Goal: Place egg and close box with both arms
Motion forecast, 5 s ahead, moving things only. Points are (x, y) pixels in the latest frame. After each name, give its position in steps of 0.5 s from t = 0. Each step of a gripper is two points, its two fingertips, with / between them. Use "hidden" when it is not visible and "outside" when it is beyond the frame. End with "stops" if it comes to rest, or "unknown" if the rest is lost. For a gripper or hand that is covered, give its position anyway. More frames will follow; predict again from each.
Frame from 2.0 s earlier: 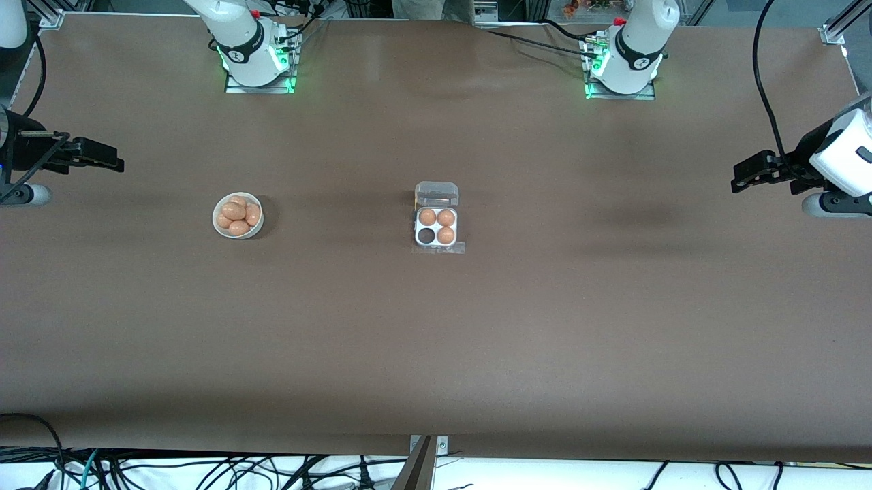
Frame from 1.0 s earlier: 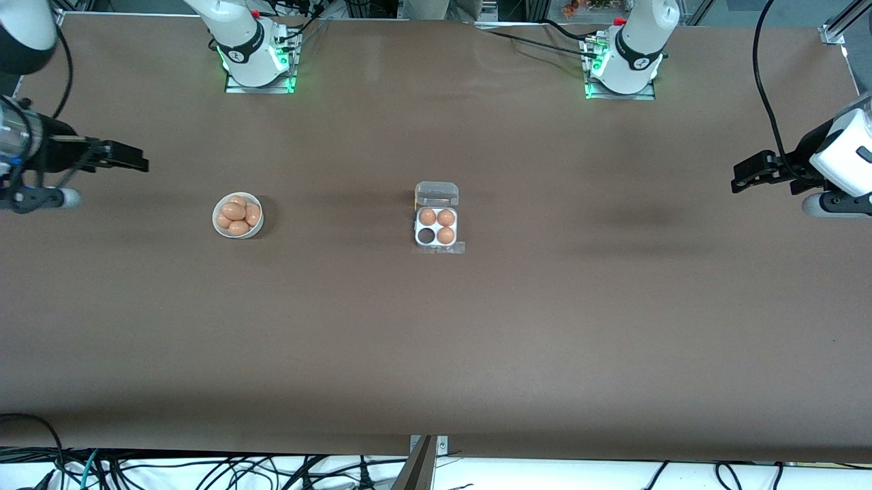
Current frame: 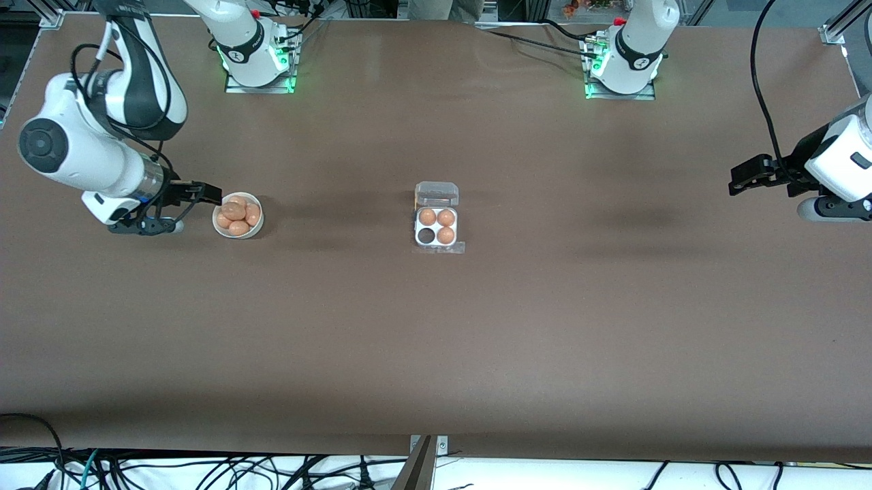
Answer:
brown egg: (233, 211) (233, 211) (233, 211) (233, 211) (232, 211) (203, 199) (173, 187) (151, 178) hidden hidden hidden
robot's right gripper: (180, 202)/(218, 202) (200, 213)/(236, 213) (215, 210)/(249, 210) (217, 212)/(250, 212) (226, 213)/(244, 213) (224, 213)/(241, 212) (181, 196)/(202, 196) (139, 176)/(163, 176) (263, 215)/(286, 218) (355, 240)/(376, 244) (405, 234)/(425, 238)

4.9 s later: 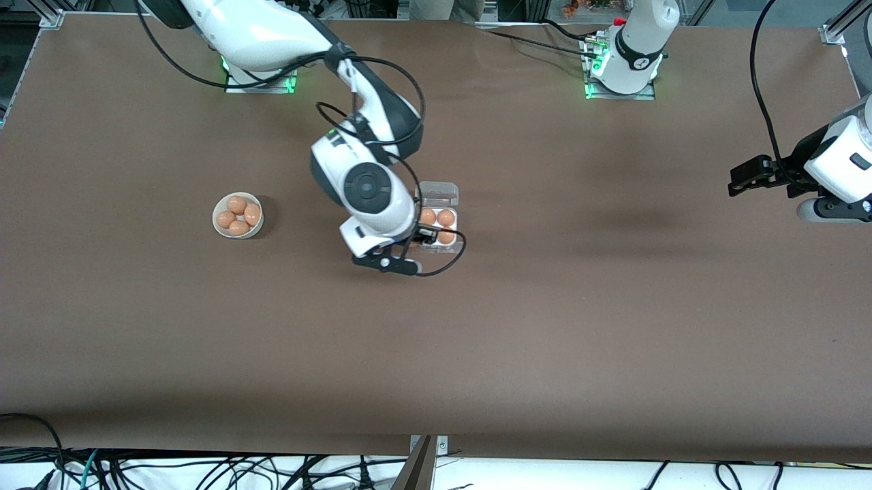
robot's left gripper: (732, 191)/(787, 191) (732, 191)/(787, 192) (732, 191)/(786, 192) (716, 189)/(769, 192) (614, 174)/(651, 179) (530, 155)/(533, 154) (472, 159)/(473, 159) (455, 160)/(456, 160) (443, 184)/(444, 183) (464, 227)/(476, 224) (539, 268)/(585, 258)
robot's right gripper: (400, 237)/(419, 240) (415, 236)/(433, 240) (417, 232)/(435, 236) (407, 228)/(442, 237) (379, 227)/(416, 237) (286, 215)/(330, 222) (164, 179)/(211, 181) (91, 163)/(140, 163) stops

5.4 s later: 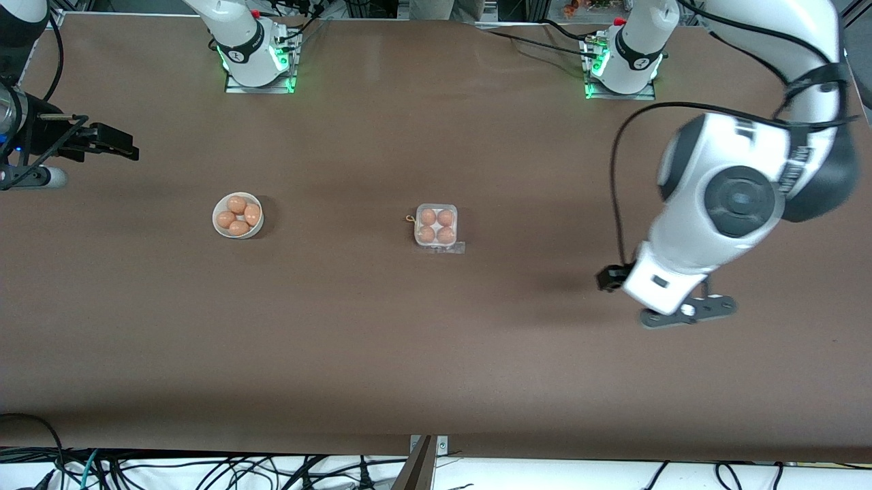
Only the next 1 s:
robot's left gripper: (609, 286)/(659, 277) (697, 273)/(754, 268) (733, 229)/(788, 224)

